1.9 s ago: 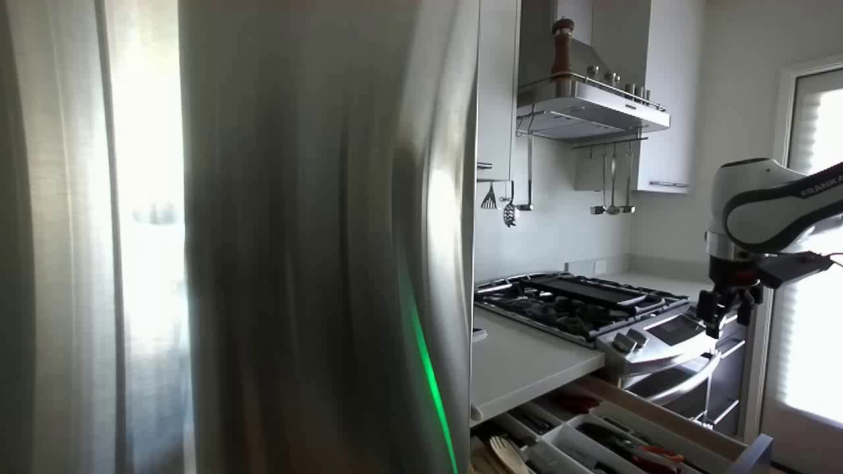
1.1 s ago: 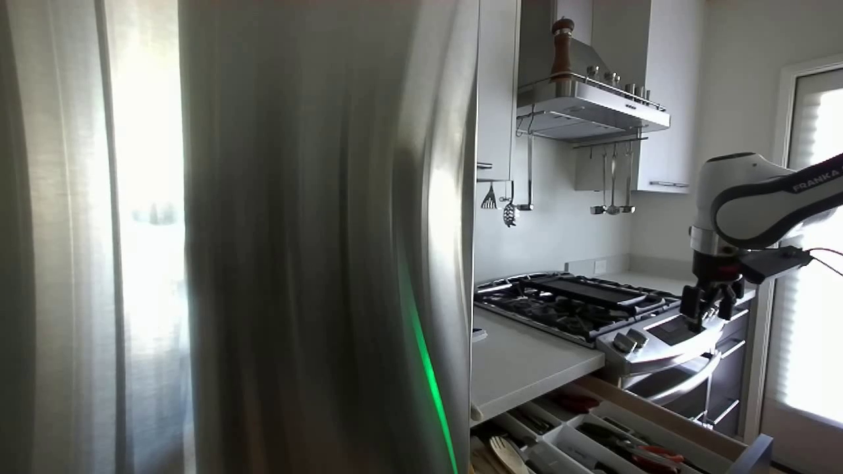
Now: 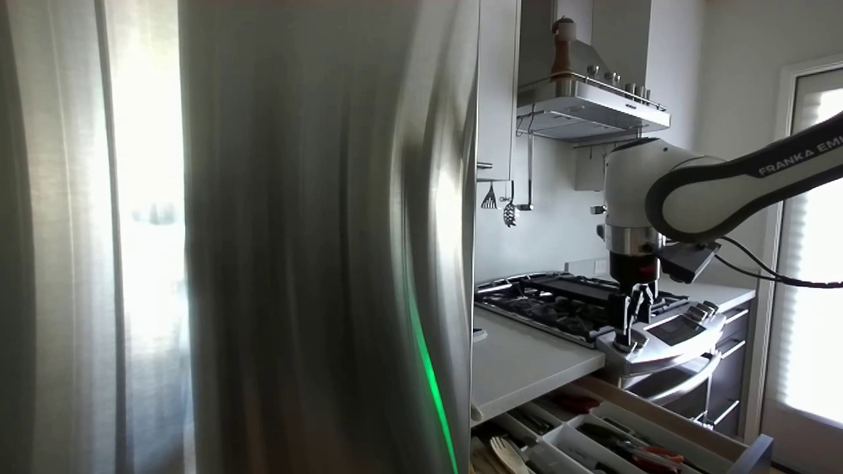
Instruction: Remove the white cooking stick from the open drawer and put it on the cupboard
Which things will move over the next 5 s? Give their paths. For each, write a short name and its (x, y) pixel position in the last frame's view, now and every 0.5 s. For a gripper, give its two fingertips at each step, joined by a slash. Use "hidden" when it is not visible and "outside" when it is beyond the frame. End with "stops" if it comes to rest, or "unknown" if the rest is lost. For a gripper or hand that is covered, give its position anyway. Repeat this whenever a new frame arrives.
gripper: (641, 321)/(623, 342) (603, 348)/(585, 366) (563, 423)/(546, 442) (536, 468)/outside outside outside outside outside outside outside outside

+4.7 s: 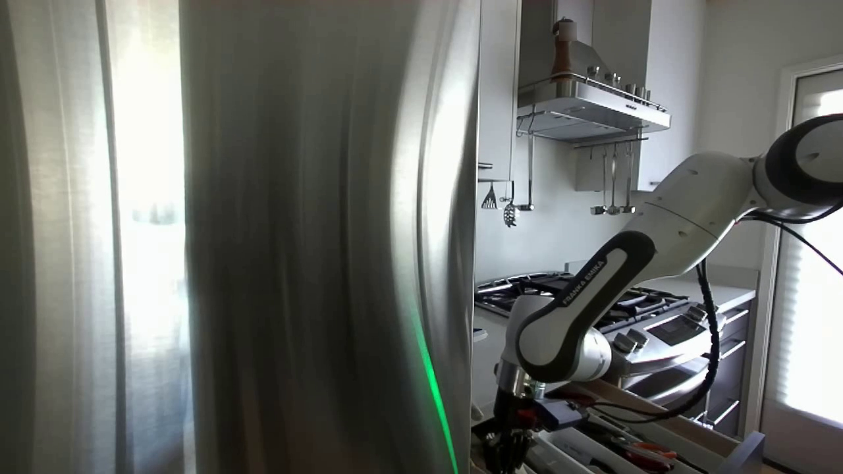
white spatula with yellow smiley head: hidden hidden hidden (559, 430) (539, 386) (524, 343) (496, 329) (476, 343) (468, 356) (460, 366) (462, 370)
gripper: outside (531, 473)/outside (572, 460)/(571, 462) (572, 436)/(575, 438) (546, 393)/(547, 393) (528, 349)/(526, 346) (497, 332)/(493, 330) (481, 354)/(477, 352) (475, 360)/(470, 359) (474, 363)/(464, 361) (484, 360)/(461, 357)

